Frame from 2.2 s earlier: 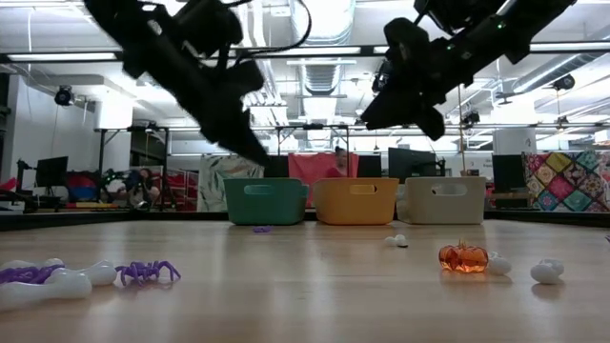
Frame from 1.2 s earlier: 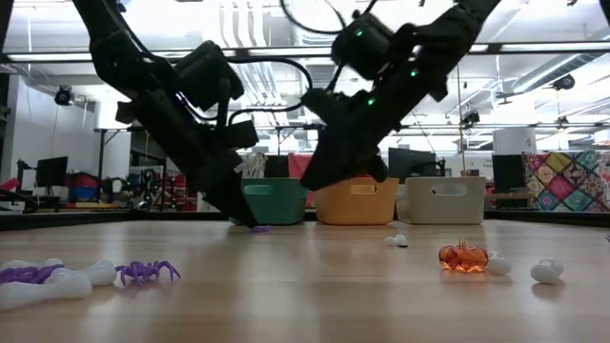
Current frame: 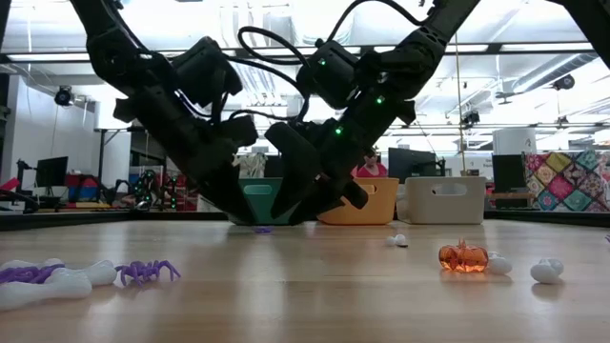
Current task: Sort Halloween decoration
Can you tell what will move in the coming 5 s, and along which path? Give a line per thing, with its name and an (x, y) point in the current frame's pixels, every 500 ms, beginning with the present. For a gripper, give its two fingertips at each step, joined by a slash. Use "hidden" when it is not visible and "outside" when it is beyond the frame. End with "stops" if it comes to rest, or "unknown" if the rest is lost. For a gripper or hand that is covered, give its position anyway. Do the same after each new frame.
purple toy spider: (263, 230) (266, 230) (269, 230) (270, 227) (274, 217) (316, 187) (405, 138) (431, 165) hidden hidden hidden
robot's left gripper: (251, 222)/(253, 221) (253, 243)/(255, 244) (251, 242)/(253, 242) (256, 231)/(258, 231) (252, 196)/(253, 195) (255, 130)/(255, 125) (267, 106)/(268, 101) (271, 116)/(272, 110) (278, 141)/(279, 136) (281, 132)/(282, 127) (281, 129)/(282, 124)
robot's right gripper: (276, 214)/(290, 221) (273, 213)/(288, 220) (269, 228)/(282, 233) (275, 231)/(275, 231) (276, 216)/(276, 216) (314, 189)/(314, 189) (418, 133)/(418, 133) (439, 165)/(439, 165) (430, 164)/(436, 163) (406, 135)/(409, 137) (409, 131)/(403, 134)

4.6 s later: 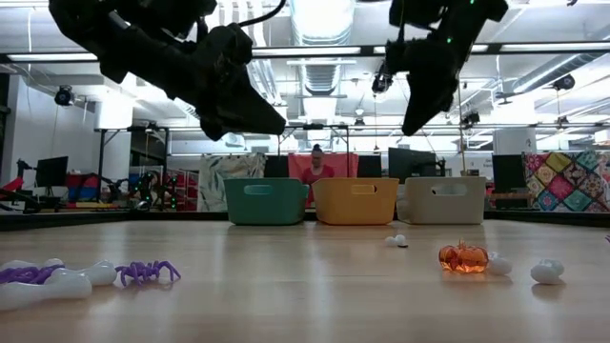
white toy bone: (396, 241) (396, 241) (396, 241) (396, 241) (396, 241) (396, 241) (371, 216) (338, 181) (277, 102) (266, 86) hidden
robot's left gripper: (281, 129)/(282, 124) (281, 129)/(282, 124) (281, 129)/(282, 124) (281, 129)/(282, 124) (281, 129)/(282, 124) (281, 130)/(282, 124) (283, 126)/(284, 120) (268, 46)/(268, 37) outside outside outside
robot's right gripper: (405, 132)/(407, 135) (411, 137)/(402, 139) (418, 212)/(402, 210) (405, 227)/(389, 224) (404, 239)/(390, 235) (405, 248)/(395, 244) (396, 244)/(396, 244) (344, 180)/(344, 180) (282, 104)/(282, 104) (270, 85)/(270, 85) (253, 107)/(253, 107)

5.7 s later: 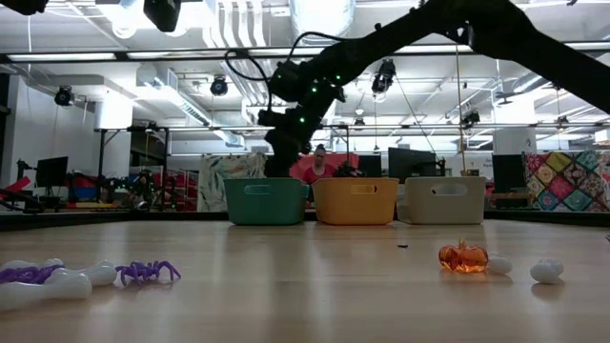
robot's left gripper: outside outside outside (197, 38)/(193, 27) (195, 83)/(191, 74) (170, 103)/(163, 94) (77, 132)/(59, 121) outside (41, 187)/(16, 181) (52, 229)/outside (50, 239)/(2, 244)
robot's right gripper: (271, 176)/(271, 176) (279, 184)/(279, 184) (275, 176)/(278, 176) (317, 148)/(318, 150) (375, 114)/(374, 119) (405, 104)/(402, 109) (458, 134)/(454, 139) (490, 170)/(486, 174) (481, 171)/(477, 175) (474, 168)/(471, 173) (472, 167)/(468, 172)

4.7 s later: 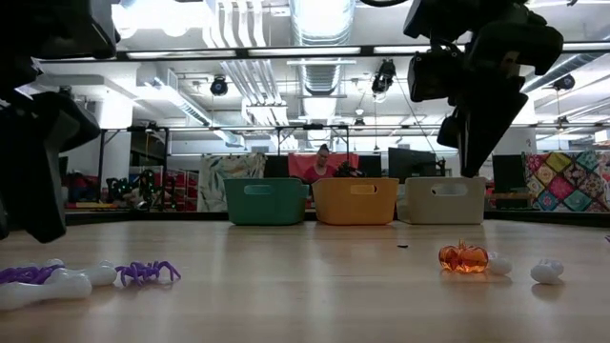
white toy bone: (34, 268) (34, 268) (39, 267) (25, 264) (63, 197) (175, 138) (248, 131) (267, 138) hidden hidden hidden
robot's left gripper: (51, 231)/outside (49, 255)/outside (49, 277)/(3, 291) (18, 273)/(17, 274) (56, 189)/(56, 189) (187, 133)/(187, 133) (257, 131)/(257, 131) (272, 140)/(272, 140) (276, 180)/(276, 180) (278, 197)/(278, 197) (275, 201)/(275, 201)
robot's right gripper: (473, 168)/(469, 172) (468, 169)/(465, 173) (469, 169)/(466, 174) (469, 169)/(466, 174) (469, 169)/(466, 174) (448, 160)/(444, 165) (438, 156)/(435, 161) (429, 155)/(427, 160) stops

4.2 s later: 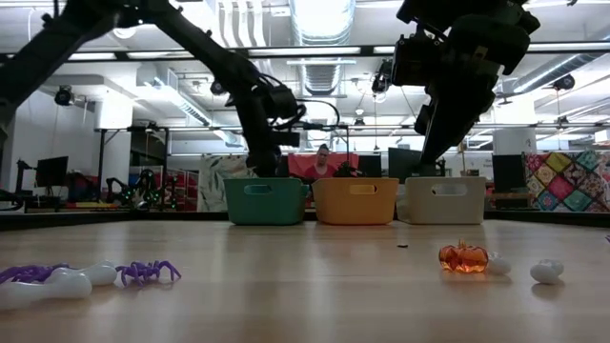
robot's left gripper: (276, 192)/(276, 192) (278, 199)/(278, 199) (274, 201)/(274, 201) (272, 200)/(272, 201) (280, 152)/(281, 152) (286, 112)/(287, 109) (281, 88)/(281, 83) (278, 77)/(279, 70) outside outside (288, 15)/(287, 4)
robot's right gripper: (429, 155)/(427, 160) (429, 155)/(427, 160) (429, 155)/(426, 160) (429, 155)/(427, 160) (429, 155)/(428, 160) (477, 168)/(478, 173) (585, 179)/(586, 182) outside outside outside outside

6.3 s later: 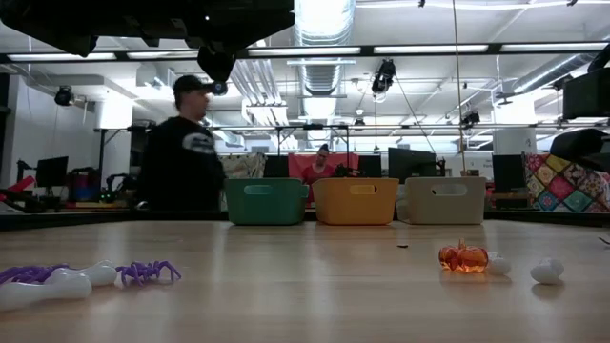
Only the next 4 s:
purple toy spider: (608, 242) (580, 202) (455, 131) (410, 140) (407, 164) hidden hidden hidden hidden
robot's left gripper: (291, 15)/(290, 4) (291, 14)/(290, 4) (291, 12)/(290, 2) (291, 13)/(291, 2) (291, 13)/(291, 3) (293, 17)/(292, 7) (293, 19)/(293, 10) (277, 90)/(277, 82) (262, 98)/(261, 89)
robot's right gripper: outside outside (434, 133)/(434, 133) (372, 127)/(372, 127) (427, 177)/(427, 177) (435, 186)/(435, 186) (434, 189)/(437, 189) (426, 159)/(430, 159) (409, 110)/(410, 112)

